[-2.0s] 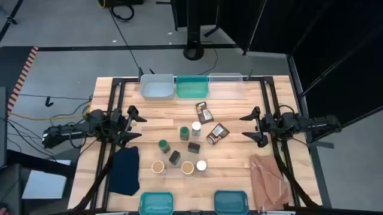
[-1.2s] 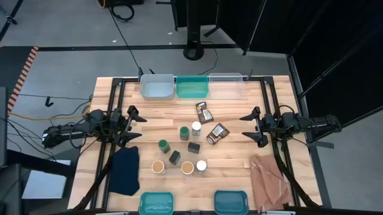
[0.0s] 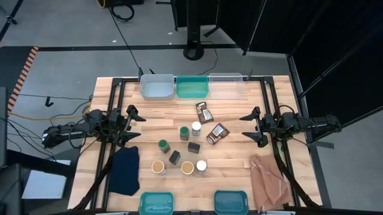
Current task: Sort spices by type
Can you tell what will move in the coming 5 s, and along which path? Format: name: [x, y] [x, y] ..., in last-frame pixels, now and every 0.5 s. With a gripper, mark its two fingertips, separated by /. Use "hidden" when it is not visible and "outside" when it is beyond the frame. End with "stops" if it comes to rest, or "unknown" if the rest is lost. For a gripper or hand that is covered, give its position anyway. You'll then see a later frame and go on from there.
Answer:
robot's left gripper: [146, 121]/[140, 134] [137, 118]/[128, 129] [126, 106]/[114, 117] [127, 98]/[116, 104] [131, 97]/[122, 103] [138, 100]/[130, 106] [140, 102]/[134, 107] [141, 102]/[136, 108] stops
robot's right gripper: [242, 133]/[239, 119] [242, 133]/[239, 119] [244, 119]/[242, 110] [271, 99]/[267, 87] [234, 110]/[235, 93] [215, 124]/[218, 110] [212, 135]/[215, 122] [217, 148]/[216, 135] [215, 146]/[215, 134] [215, 135]/[215, 133] [214, 135]/[214, 135]

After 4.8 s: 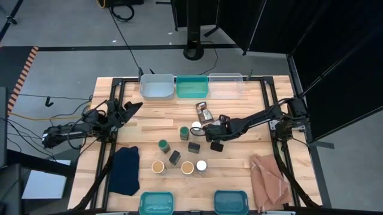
brown spice packet: [215, 129] hidden [217, 136] [217, 136] [217, 135] [218, 134] [218, 136] [221, 143] [224, 177] [230, 199] [232, 199]
robot's right gripper: [215, 134]/[215, 134] [212, 137]/[212, 137] [205, 143]/[205, 139] [205, 142]/[206, 130] [204, 140]/[206, 129] [208, 139]/[209, 129] [210, 137]/[210, 135] [210, 144]/[211, 142] [214, 180]/[214, 177] [218, 198]/[219, 196] [223, 196]/[224, 194]

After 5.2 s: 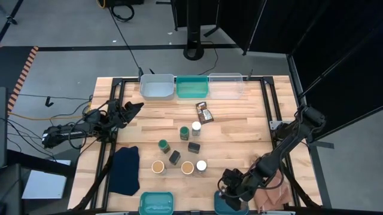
robot's right gripper: [223, 198]/[223, 195] [222, 200]/[223, 197] [222, 201]/[222, 198] [220, 200]/[221, 197] [219, 205]/[220, 202] [221, 205]/[221, 201] [222, 207]/[223, 202] [221, 207]/[222, 199] [221, 205]/[222, 195] [224, 181]/[225, 173] [219, 128]/[224, 121]

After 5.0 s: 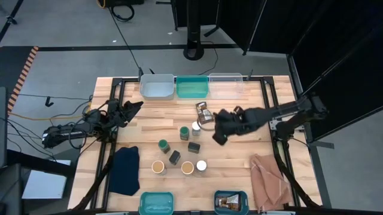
brown spice packet: [205, 113] [205, 113] [205, 113] [204, 113] [204, 113] [204, 111] [205, 101] [209, 128] [212, 154] [218, 179] [226, 196]
robot's right gripper: [219, 128]/[224, 121] [205, 113]/[212, 107] [200, 113]/[211, 107] [197, 116]/[207, 111] [203, 113]/[205, 113] [202, 112]/[203, 112] [203, 101]/[203, 100] [203, 117]/[204, 116] [212, 157]/[213, 156] [220, 183]/[220, 183] [229, 203]/[229, 202]

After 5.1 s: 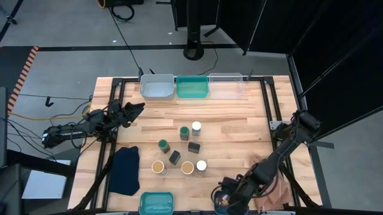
robot's left gripper: [145, 104]/[143, 109] [145, 104]/[144, 108] [145, 103]/[144, 108] [145, 104]/[144, 108] [145, 103]/[144, 108] [145, 106]/[142, 111] [147, 106]/[146, 114] [164, 112]/[163, 123] [167, 122]/[166, 133] [177, 136]/[179, 147] [180, 141]/[186, 152]
robot's right gripper: [231, 205]/[231, 204] [234, 202]/[234, 201] [232, 202]/[232, 200] [229, 206]/[229, 203] [229, 208]/[228, 203] [224, 205]/[224, 197] [228, 193]/[228, 185] [235, 166]/[236, 158] [222, 139]/[223, 131] [223, 125]/[224, 117] [227, 116]/[228, 108]

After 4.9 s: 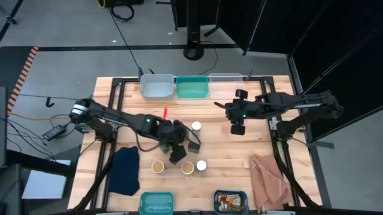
robot's left gripper: [180, 139]/[185, 151] [171, 146]/[180, 154] [168, 149]/[178, 156] [169, 153]/[179, 160] [171, 153]/[182, 160] [171, 154]/[181, 162] [173, 156]/[179, 160] [174, 156]/[178, 159] [175, 153]/[179, 156] [173, 150]/[176, 154] [161, 170]/[164, 176]

